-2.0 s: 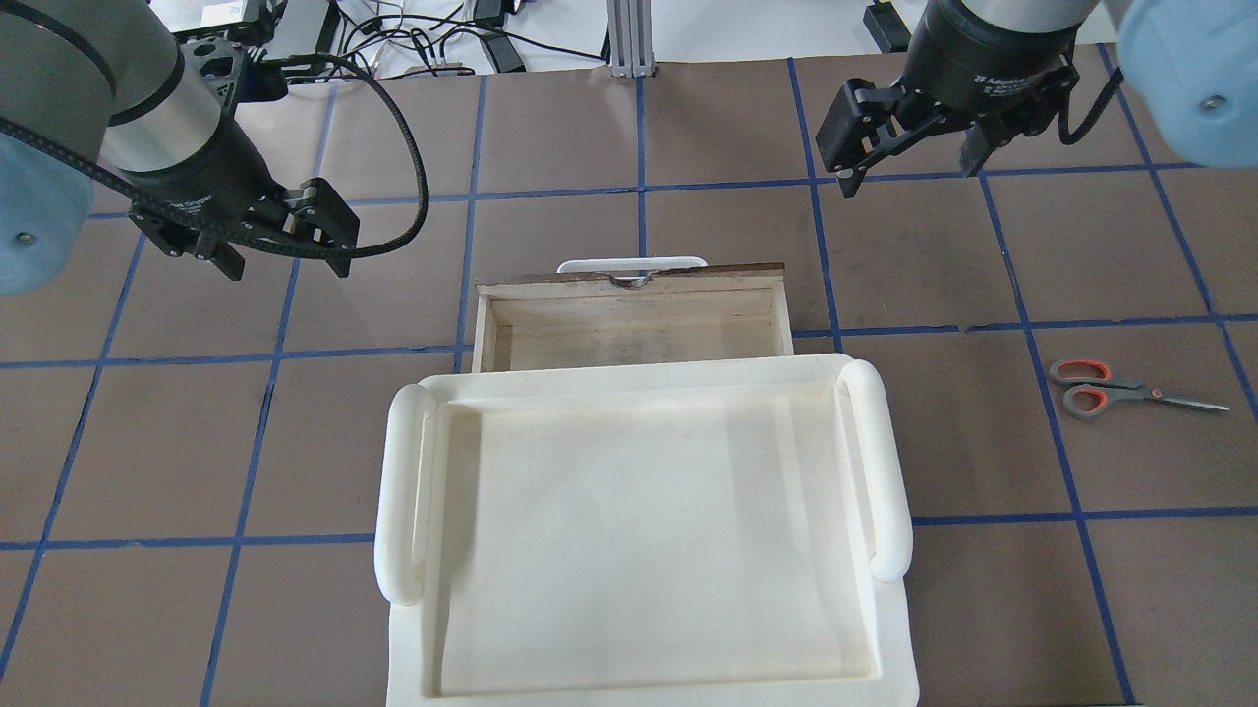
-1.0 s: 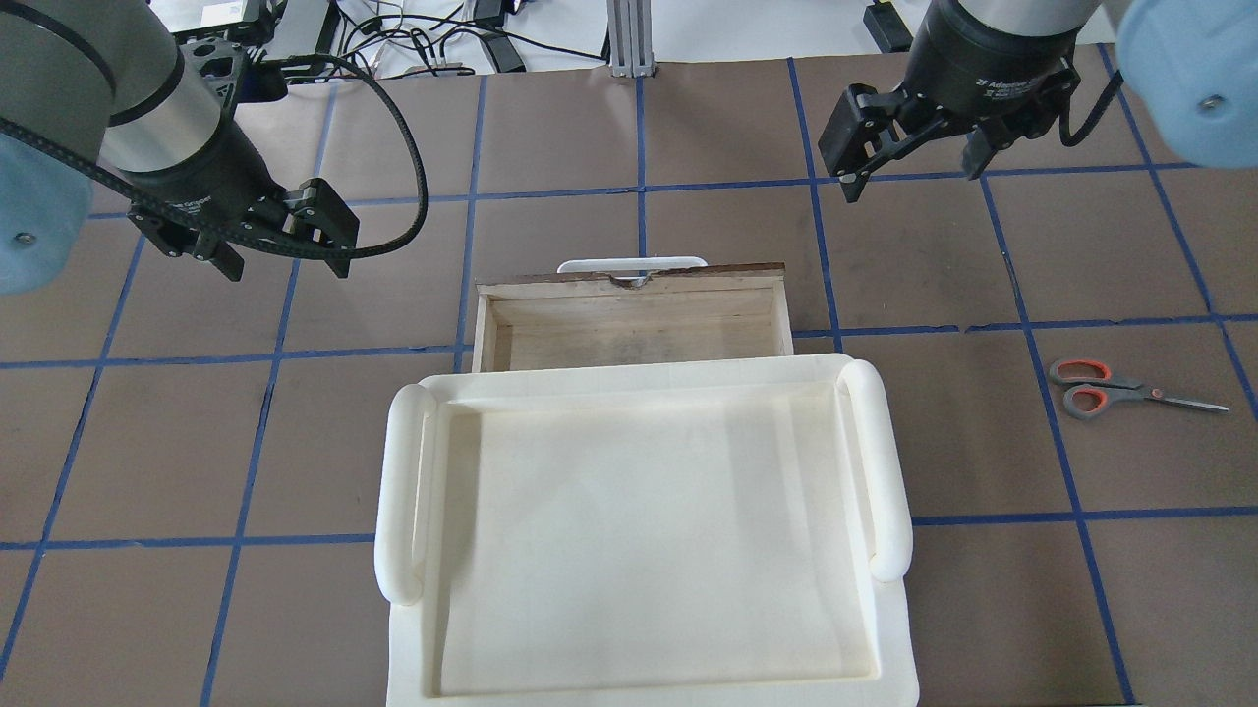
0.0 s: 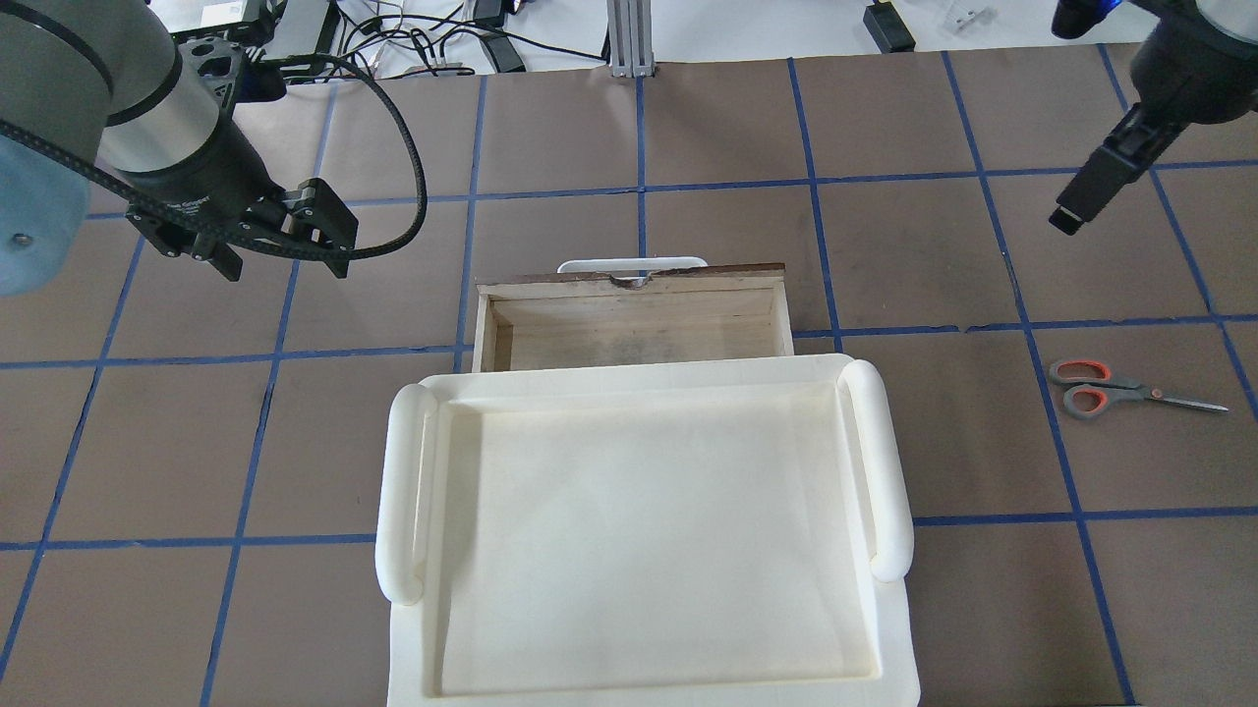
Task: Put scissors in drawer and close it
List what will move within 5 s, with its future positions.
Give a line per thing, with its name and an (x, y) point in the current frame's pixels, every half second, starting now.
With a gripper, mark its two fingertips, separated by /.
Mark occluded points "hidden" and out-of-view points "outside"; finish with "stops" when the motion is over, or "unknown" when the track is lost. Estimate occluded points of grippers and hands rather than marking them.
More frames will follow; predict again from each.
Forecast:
orange and grey scissors: (1124, 391) (1124, 391) (1124, 391) (1124, 391) (1124, 391) (1124, 391) (1124, 391) (1126, 390) (1128, 389) (1150, 360) (1141, 287)
robot's right gripper: (1056, 226)/(1119, 166) (1183, 328)/(1196, 256) (1180, 385)/(1179, 314) (1147, 405)/(1142, 342) (1134, 416)/(1125, 356) (1133, 416)/(1122, 363) (1130, 415)/(1120, 369) (1129, 414)/(1120, 372) (1128, 405)/(1123, 383) (1149, 382)/(1144, 360) (1207, 307)/(1200, 283)

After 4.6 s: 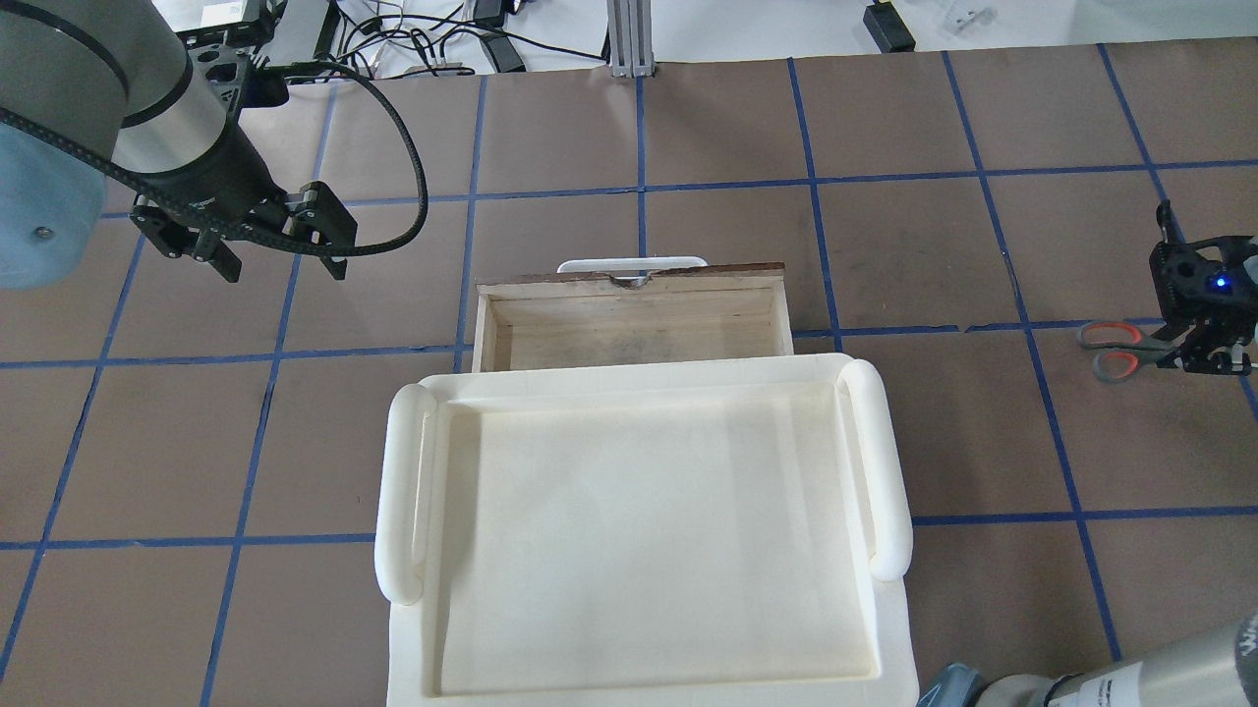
orange and grey scissors: (1156, 352) (1136, 267) (1116, 182) (952, 198) (758, 235) (660, 291) (635, 307) (624, 323) (623, 334) (620, 339) (614, 348)
robot's right gripper: (1159, 369)/(1154, 347) (1218, 275)/(1209, 250) (1156, 185)/(1143, 158) (966, 185)/(957, 157) (763, 248)/(760, 218) (655, 310)/(654, 282) (626, 327)/(626, 301) (620, 339)/(620, 314) (620, 351)/(620, 326) (618, 353)/(618, 328) (609, 366)/(609, 321)

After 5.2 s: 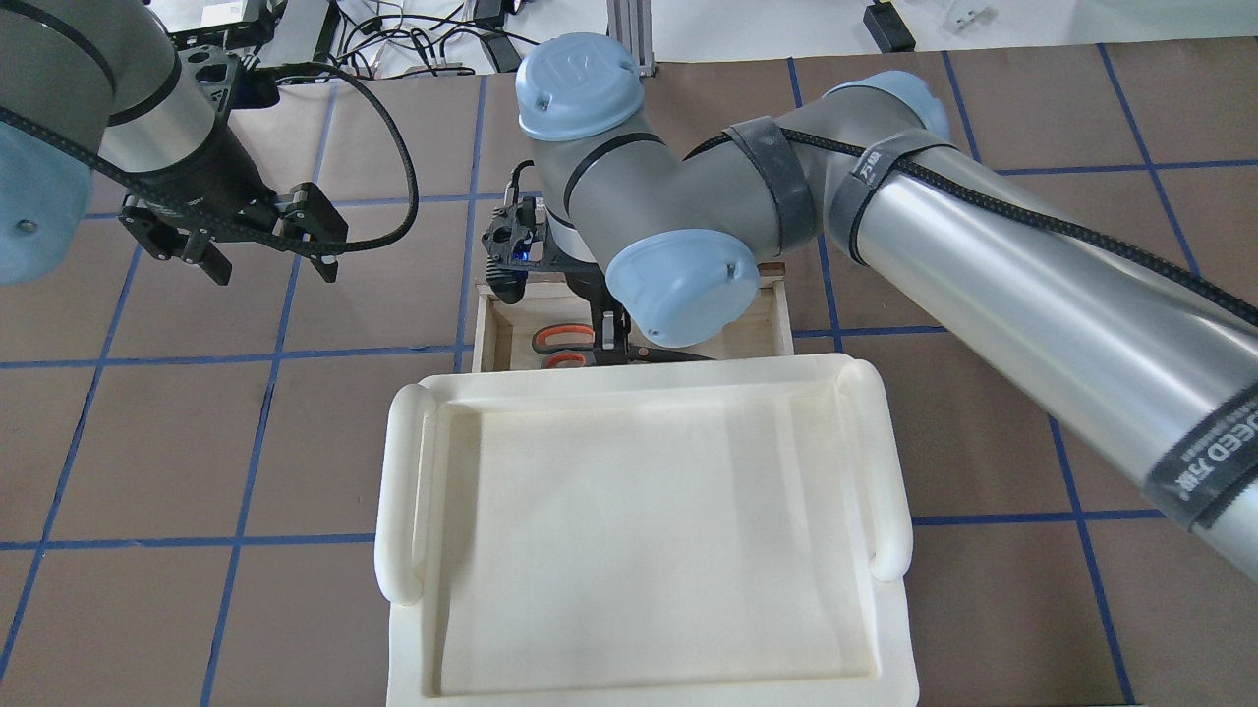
robot's left gripper: (199, 273)/(303, 269) (201, 251)/(302, 245) (252, 199)/(347, 197) (347, 169)/(437, 166) (435, 182)/(515, 177) (502, 209)/(577, 201) (528, 239)/(601, 229) (524, 260)/(599, 251) (517, 270)/(594, 261) (509, 285)/(587, 277) (503, 298)/(582, 290)
robot's right gripper: (608, 373)/(609, 307) (621, 329)/(626, 249) (737, 238)/(764, 151) (823, 205)/(891, 132) (836, 200)/(939, 161) (839, 189)/(950, 164) (837, 186)/(951, 168) stops

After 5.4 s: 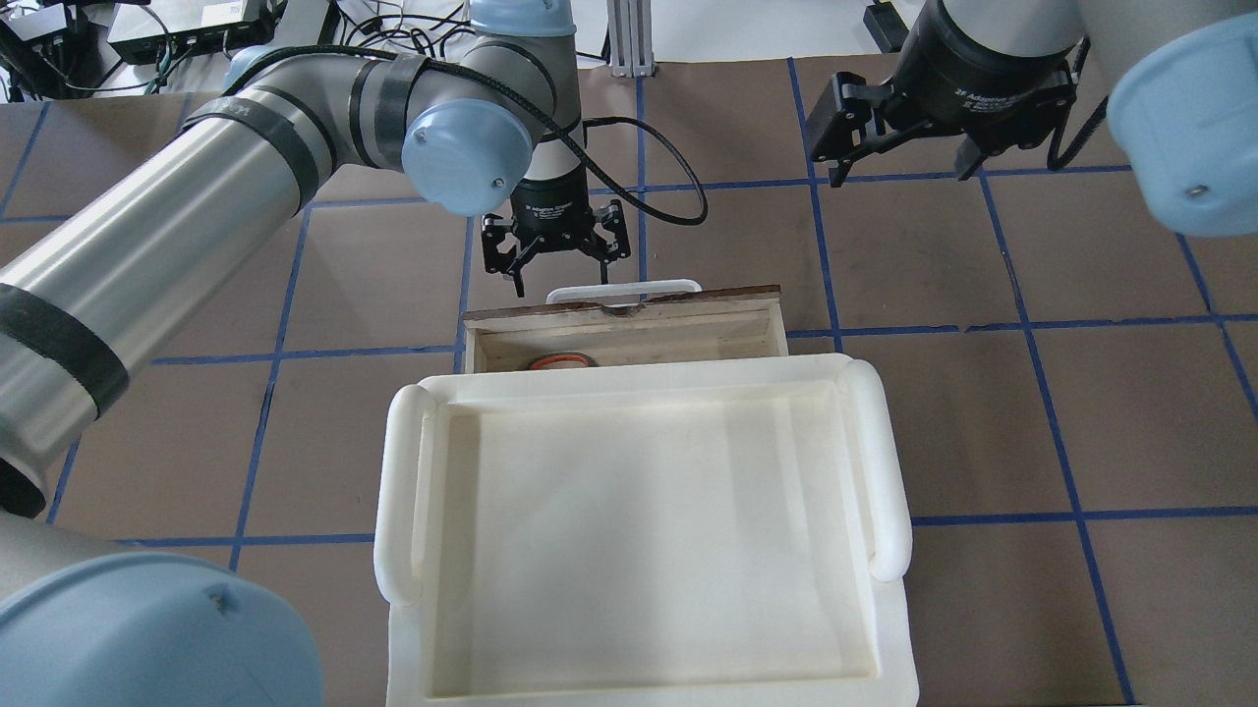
wooden drawer with white handle: (625, 355) (625, 365) (625, 374) (625, 385) (626, 398) (627, 412) (629, 423) (629, 433) (629, 440) hidden hidden
robot's left gripper: (510, 292)/(588, 283) (515, 304)/(593, 290) (509, 320)/(588, 307) (504, 338)/(585, 326) (503, 350)/(584, 338) (500, 361)/(583, 351) (497, 376)/(580, 366) (497, 386)/(580, 377) (493, 397)/(578, 390) stops

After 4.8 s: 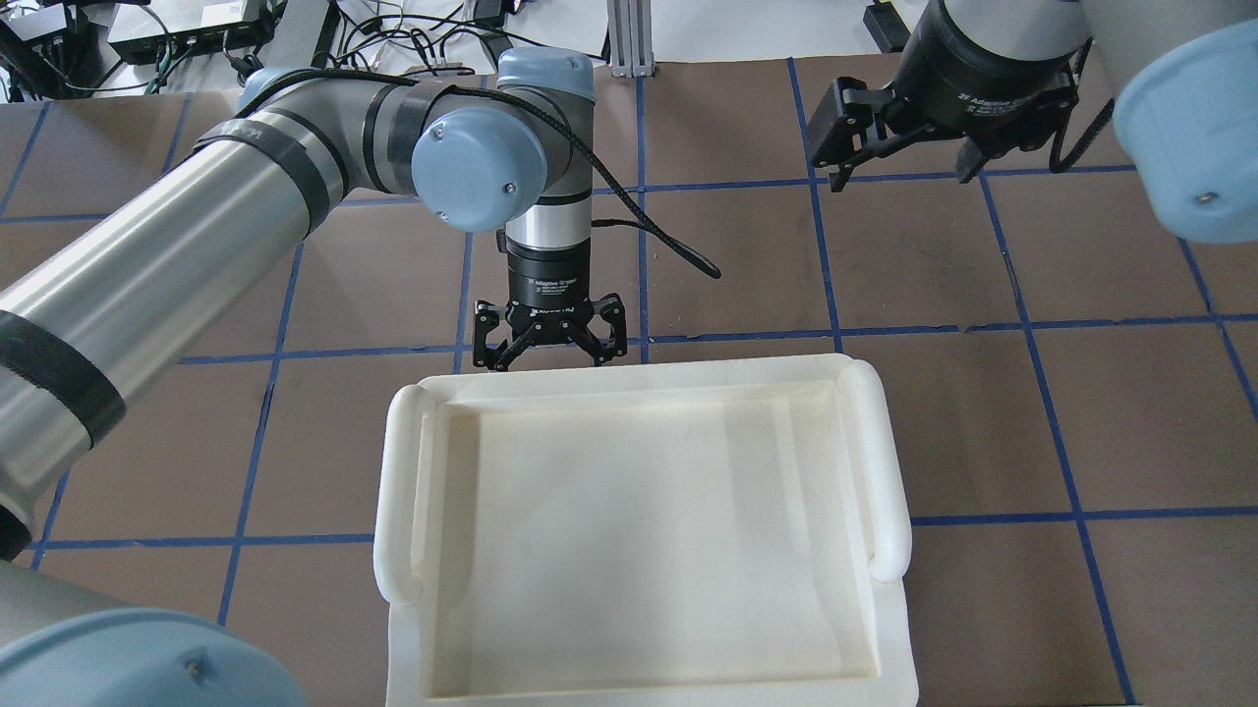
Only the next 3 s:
robot's left gripper: (494, 402)/(579, 394) (488, 379)/(573, 369) (439, 260)/(526, 241) (308, 145)/(403, 136) (179, 107)/(283, 108) (173, 167)/(281, 162) (191, 180)/(297, 173)

